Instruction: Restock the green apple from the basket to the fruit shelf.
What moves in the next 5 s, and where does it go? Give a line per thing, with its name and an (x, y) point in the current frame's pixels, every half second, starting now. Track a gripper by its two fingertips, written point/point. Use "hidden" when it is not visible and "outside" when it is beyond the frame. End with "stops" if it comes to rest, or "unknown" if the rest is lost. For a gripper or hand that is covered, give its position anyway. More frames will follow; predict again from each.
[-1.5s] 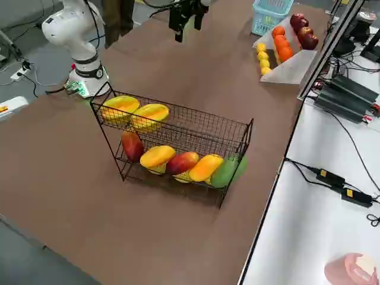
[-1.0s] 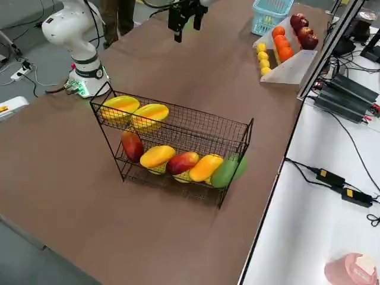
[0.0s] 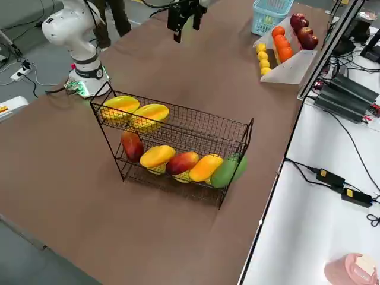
robot's left gripper: outside outside outside (275, 4)/outside (273, 11)/(274, 6) (270, 16)/(271, 12) (269, 19)/(270, 14) (269, 20)/(271, 15) stops

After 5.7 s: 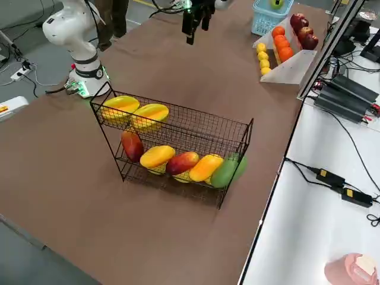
green apple: (276, 2) hidden hidden hidden hidden hidden hidden hidden (238, 13) (235, 17) (232, 21)
robot's left gripper: (277, 2)/outside outside outside outside outside outside outside outside/(240, 8) (245, 1)/(238, 9) (238, 12)/(232, 19) (239, 12)/(233, 20)
robot's right gripper: (190, 43)/(204, 30) (203, 53)/(208, 34) (215, 55)/(208, 34) (224, 56)/(211, 36) (231, 57)/(214, 40) (237, 52)/(217, 41) (237, 44)/(217, 36) (237, 35)/(218, 28) (233, 37)/(214, 30) (234, 31)/(216, 24) (236, 31)/(218, 25)

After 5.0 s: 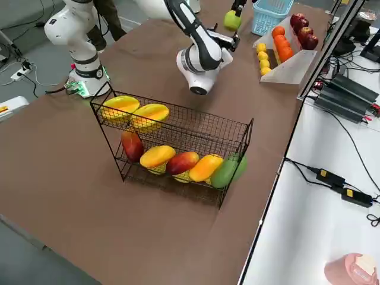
green apple: (232, 21) (231, 22) (229, 23) (229, 22) (229, 22) (229, 22) hidden hidden hidden hidden (232, 65)
robot's left gripper: (239, 12)/(233, 20) (236, 14)/(231, 21) (236, 15)/(231, 22) (237, 14)/(231, 21) (242, 8)/(235, 17) outside outside outside outside outside outside
robot's right gripper: (236, 31)/(218, 25) (239, 28)/(221, 22) (237, 27)/(221, 22) (237, 27)/(221, 21) (237, 24)/(221, 18) (236, 28)/(220, 21) (240, 27)/(223, 18) (247, 32)/(231, 22) (247, 48)/(231, 38) (243, 64)/(229, 51) (240, 71)/(226, 58)

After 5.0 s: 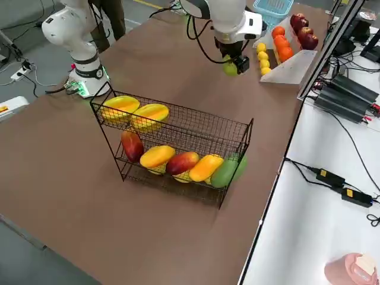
green apple: (232, 65) (228, 58) (223, 51) (218, 44) (198, 42) (184, 46) (177, 58) (179, 75) (182, 91) (182, 102) (181, 111)
robot's right gripper: (240, 71)/(226, 58) (239, 66)/(228, 51) (234, 54)/(229, 38) (218, 52)/(217, 37) (196, 47)/(196, 34) (183, 52)/(179, 40) (181, 64)/(172, 53) (186, 92)/(175, 79) (188, 101)/(176, 88) (187, 106)/(176, 92) (190, 105)/(176, 89)

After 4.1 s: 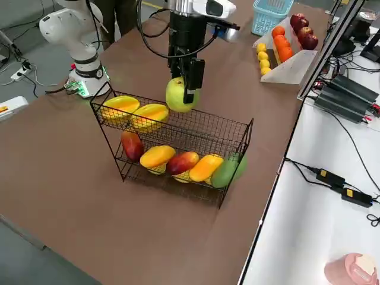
green apple: (182, 94) (181, 104) (181, 113) (180, 120) (179, 123) stops
robot's right gripper: (187, 102)/(176, 88) (188, 105)/(176, 92) (189, 105)/(176, 89) (189, 105)/(176, 89) (190, 103)/(183, 86) (200, 89)/(202, 72) (203, 58)/(216, 44) (190, 29)/(205, 17) (186, 34)/(201, 24) (188, 36)/(203, 26) (188, 36)/(204, 26)

